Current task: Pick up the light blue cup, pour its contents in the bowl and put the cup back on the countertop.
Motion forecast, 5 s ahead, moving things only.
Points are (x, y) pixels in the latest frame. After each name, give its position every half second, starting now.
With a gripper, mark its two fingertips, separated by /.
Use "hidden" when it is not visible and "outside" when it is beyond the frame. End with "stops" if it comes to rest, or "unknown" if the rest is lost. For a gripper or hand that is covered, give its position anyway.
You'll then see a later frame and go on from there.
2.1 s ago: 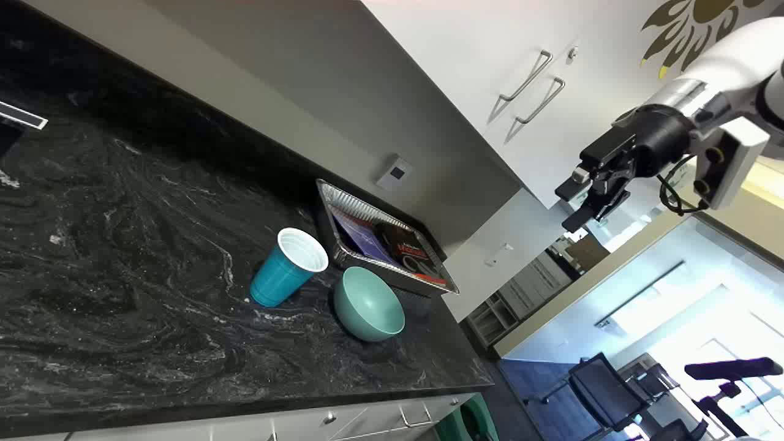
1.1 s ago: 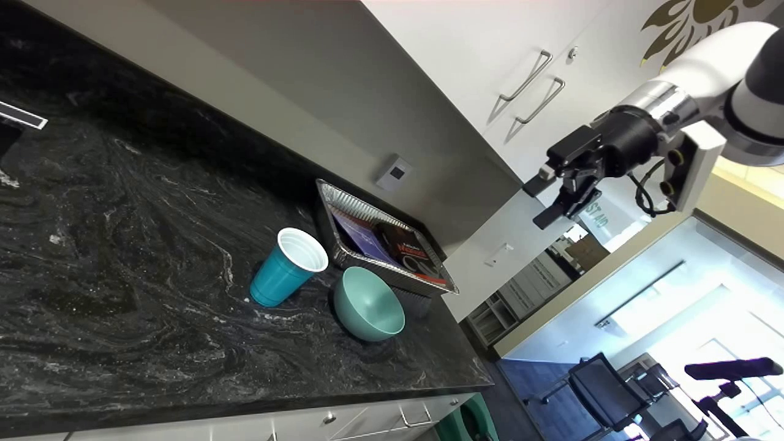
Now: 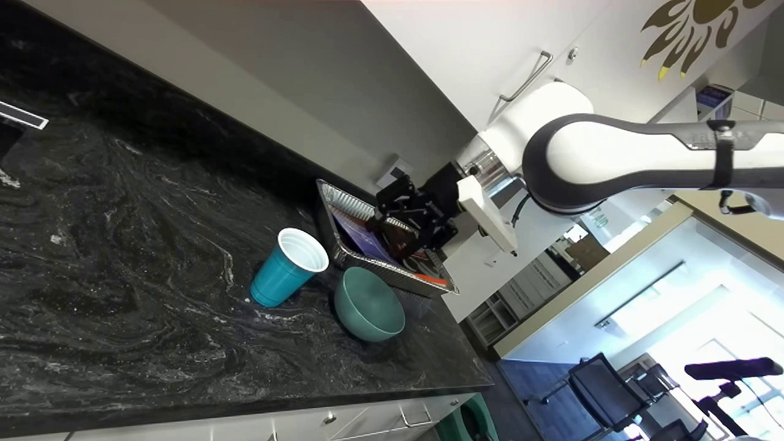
light blue plastic cup: (288, 267) (288, 267) (288, 267) (288, 267) (288, 267) (288, 267) (292, 262) (286, 260) (340, 248) (408, 235) (446, 243)
gripper: (402, 252)/(370, 227) (387, 260)/(354, 237) (374, 260)/(339, 238) (351, 256)/(316, 234) (344, 261)/(308, 239) (340, 274)/(310, 257) (322, 274)/(313, 269) (310, 266)/(308, 265) (355, 252)/(353, 251) (429, 240)/(427, 239) (468, 249)/(466, 248)

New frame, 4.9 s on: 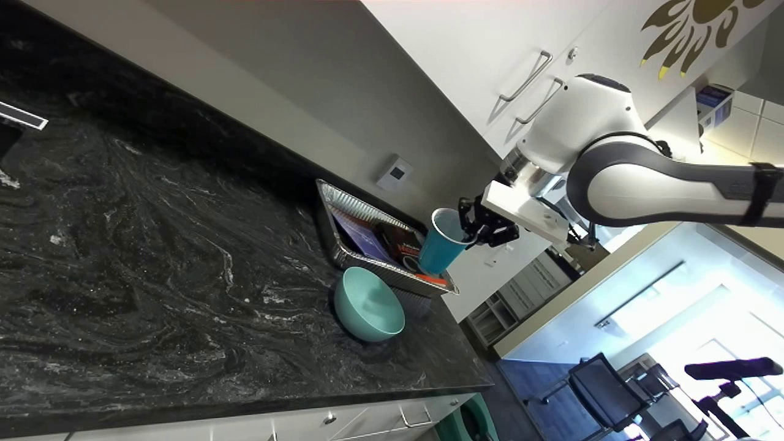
light blue plastic cup: (445, 240) (458, 263) (462, 266) (462, 266) (457, 269) (447, 270) stops
gripper: (465, 246)/(463, 245) (481, 266)/(479, 265) (480, 269)/(478, 268) (484, 267)/(482, 266) (474, 271)/(472, 271) (460, 268)/(458, 268) (452, 271)/(450, 271) (451, 273)/(449, 273) (453, 272)/(451, 272) (455, 268)/(453, 269) (454, 263)/(453, 264)

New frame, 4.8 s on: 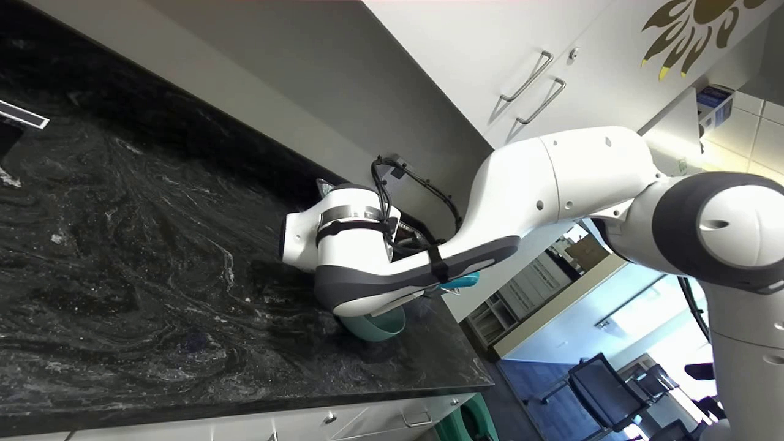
light blue plastic cup: (446, 272) (441, 269) (436, 267) (434, 264) (443, 267) (455, 275) (446, 277) (436, 281) (426, 290) (417, 296) (417, 302)
gripper: (455, 265)/(453, 266) (453, 260)/(452, 261) (449, 258)/(448, 259) (445, 257)/(443, 258) (461, 263)/(459, 263) (476, 276)/(474, 275) (469, 281)/(467, 280) (455, 287)/(454, 286) (441, 297)/(440, 296) (431, 303)/(430, 302) (438, 309)/(427, 301)

